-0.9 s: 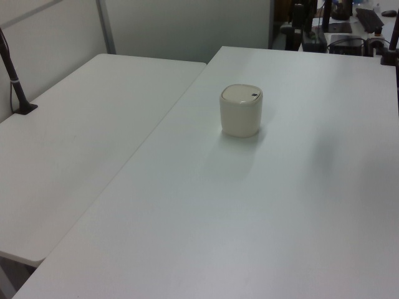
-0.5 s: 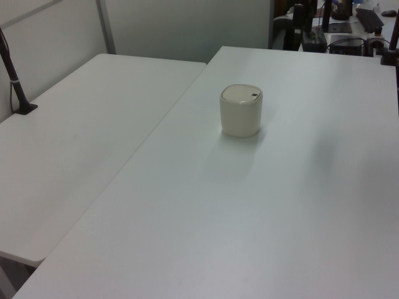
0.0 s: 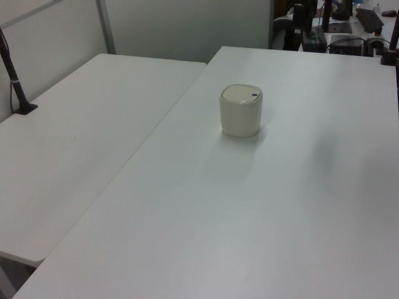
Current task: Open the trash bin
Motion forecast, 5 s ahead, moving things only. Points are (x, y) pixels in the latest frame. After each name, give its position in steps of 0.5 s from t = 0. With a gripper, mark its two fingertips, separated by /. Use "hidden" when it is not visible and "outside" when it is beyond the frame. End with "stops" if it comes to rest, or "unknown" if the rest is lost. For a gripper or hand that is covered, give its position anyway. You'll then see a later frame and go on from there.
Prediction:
gripper: (307, 32)/(298, 41) (307, 32)/(298, 41) (307, 32)/(298, 41) (307, 31)/(298, 40) (307, 31)/(298, 40) (305, 36)/(296, 44) (275, 51)/(274, 51) (258, 68)/(258, 68) (254, 88)/(254, 88) (248, 97)/(248, 97) (249, 98)/(249, 98)

